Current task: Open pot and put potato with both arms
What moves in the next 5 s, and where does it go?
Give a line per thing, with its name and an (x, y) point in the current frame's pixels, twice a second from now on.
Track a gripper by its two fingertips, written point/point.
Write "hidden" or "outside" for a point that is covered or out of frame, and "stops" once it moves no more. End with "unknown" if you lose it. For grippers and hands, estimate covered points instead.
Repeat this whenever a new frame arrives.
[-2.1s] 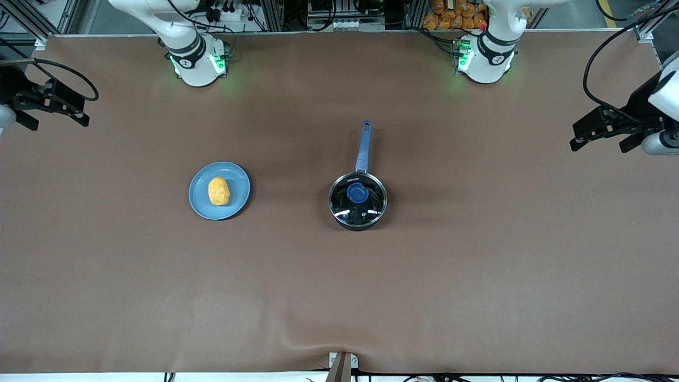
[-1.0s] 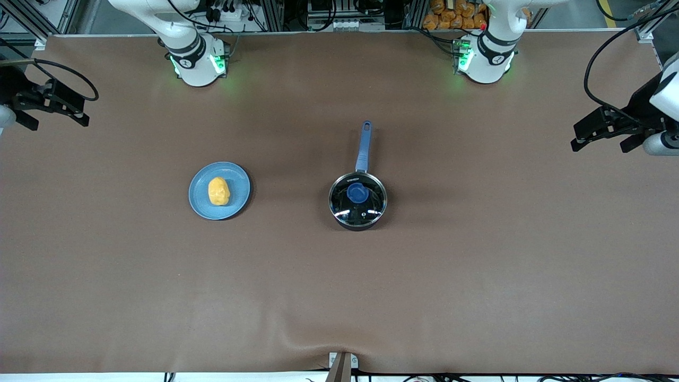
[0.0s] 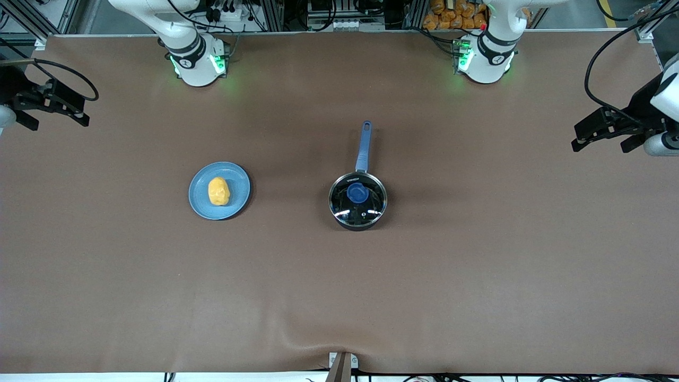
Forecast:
robot's left gripper: (575, 148)/(620, 149) (574, 148)/(619, 149) (493, 151)/(535, 147) (397, 164)/(433, 157) (364, 184)/(397, 176) (349, 189)/(380, 181) (346, 196)/(375, 188) (344, 197)/(373, 189) (344, 198)/(372, 189) (348, 197)/(365, 191) (352, 197)/(366, 193)

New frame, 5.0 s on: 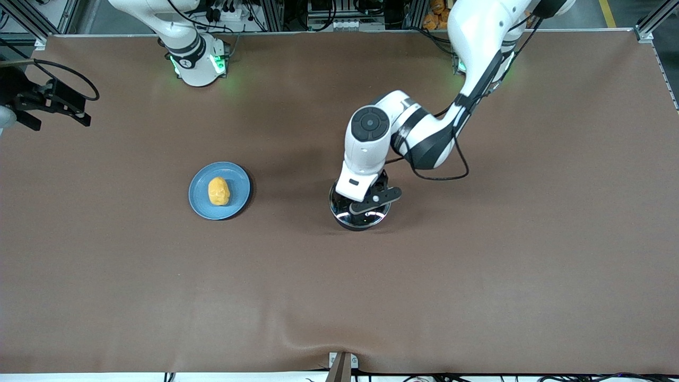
glass lid with blue knob: (360, 197) (402, 192) (465, 182) (522, 181) (505, 198) (489, 219) (486, 228) stops
yellow potato: (219, 191) (219, 191) (219, 191) (219, 191) (219, 191) (219, 191) (219, 192) (218, 199) (275, 203) (330, 203) (353, 201)
robot's left gripper: (352, 197)/(366, 192) (385, 191)/(400, 185) (457, 177)/(473, 172) (521, 177)/(538, 173) (497, 197)/(513, 194) (481, 220)/(495, 218) (480, 227)/(494, 226) (479, 227)/(492, 226) (476, 226)/(499, 224) (485, 230)/(515, 227) (515, 205)/(552, 199)
robot's right gripper: (42, 127)/(88, 123) (68, 149)/(109, 145) (128, 191)/(162, 187) (172, 198)/(201, 193) (202, 192)/(229, 186) (204, 191)/(230, 186) (210, 192)/(226, 188) (203, 199)/(221, 195) (265, 199)/(285, 197) (329, 199)/(349, 199) (344, 200)/(362, 199)

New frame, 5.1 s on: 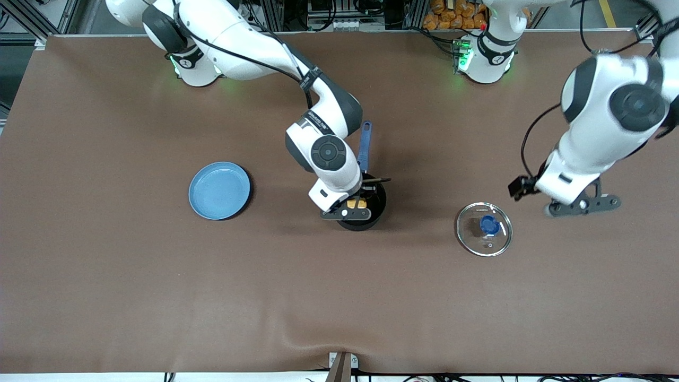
robot's left gripper: (517, 197)/(555, 192) (549, 151)/(590, 147) (565, 140)/(609, 136) (563, 140)/(606, 136) (563, 140)/(606, 136) (573, 141)/(616, 137) (571, 141)/(615, 138) (572, 143)/(616, 140) (569, 138)/(615, 139) (572, 134)/(619, 139) (575, 134)/(622, 140)
robot's right gripper: (346, 199)/(364, 199) (350, 195)/(367, 195) (354, 196)/(371, 196) (354, 197)/(370, 197) (344, 195)/(373, 195) (313, 195)/(348, 197) (206, 208)/(243, 218) (88, 191)/(131, 183) (40, 156)/(89, 149) (58, 126)/(104, 120) (49, 129)/(97, 123)

